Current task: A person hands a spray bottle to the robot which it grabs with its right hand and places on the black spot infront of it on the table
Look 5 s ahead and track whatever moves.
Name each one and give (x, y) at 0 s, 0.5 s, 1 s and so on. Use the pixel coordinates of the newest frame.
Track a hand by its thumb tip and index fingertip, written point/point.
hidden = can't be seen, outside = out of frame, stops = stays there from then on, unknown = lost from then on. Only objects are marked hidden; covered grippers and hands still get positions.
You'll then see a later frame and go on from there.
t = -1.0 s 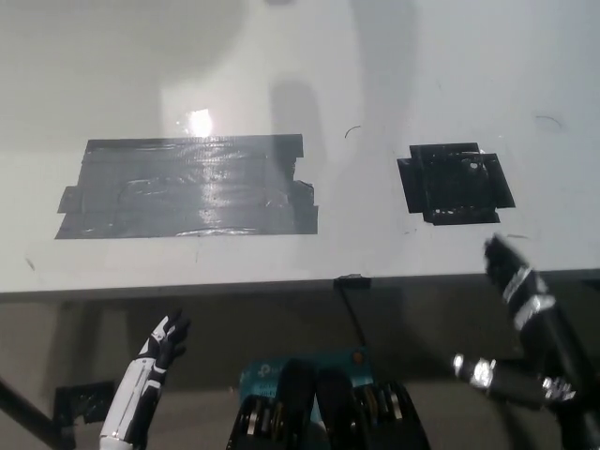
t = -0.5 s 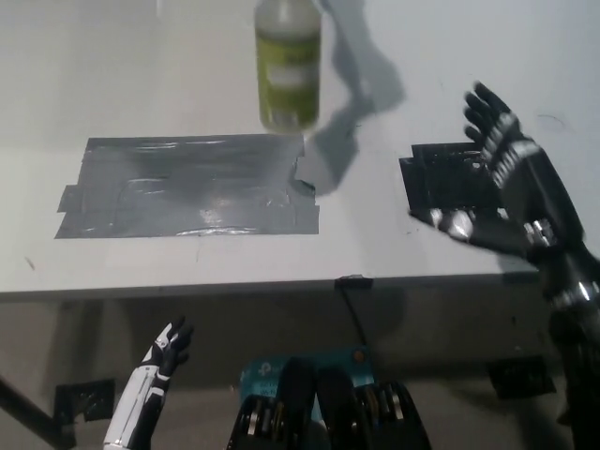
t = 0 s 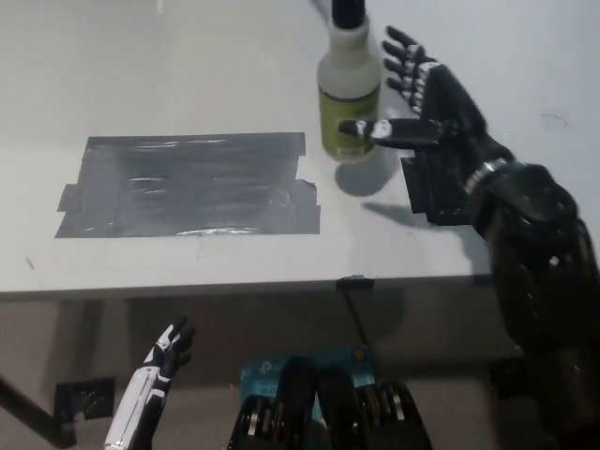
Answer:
spray bottle with green label: (349, 75) (327, 76) (329, 56) (341, 78) (434, 81) (489, 98) (488, 112) (491, 110) (507, 96) (490, 80) (471, 97)
left robot hand: (191, 330)/(185, 317) (190, 323)/(183, 310) (189, 318)/(183, 306) (188, 323)/(182, 310) (185, 329)/(178, 317) (185, 335)/(177, 323) (185, 335)/(177, 323) (186, 335)/(178, 323) (186, 334)/(178, 322) (186, 331)/(178, 319) (186, 328)/(179, 316)
right robot hand: (339, 127)/(387, 28) (292, 129)/(335, 56) (290, 103)/(320, 63) (300, 117)/(339, 84) (388, 115)/(437, 81) (442, 129)/(488, 107) (440, 139)/(487, 125) (444, 132)/(492, 124) (459, 112)/(514, 109) (443, 97)/(498, 93) (426, 111)/(481, 103)

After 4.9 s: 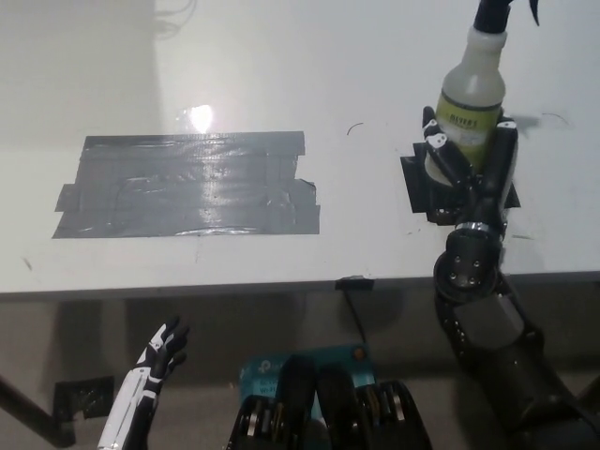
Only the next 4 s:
spray bottle with green label: (473, 95) (463, 108) (464, 105) (447, 108) (449, 110) (452, 111) (452, 111) (449, 111) (447, 112)
right robot hand: (427, 107)/(483, 99) (422, 126)/(473, 119) (422, 124)/(474, 118) (409, 151)/(480, 93) (400, 165)/(474, 89) (420, 159)/(505, 84) (462, 193)/(560, 119) (467, 332)/(566, 246) (434, 415)/(514, 313)

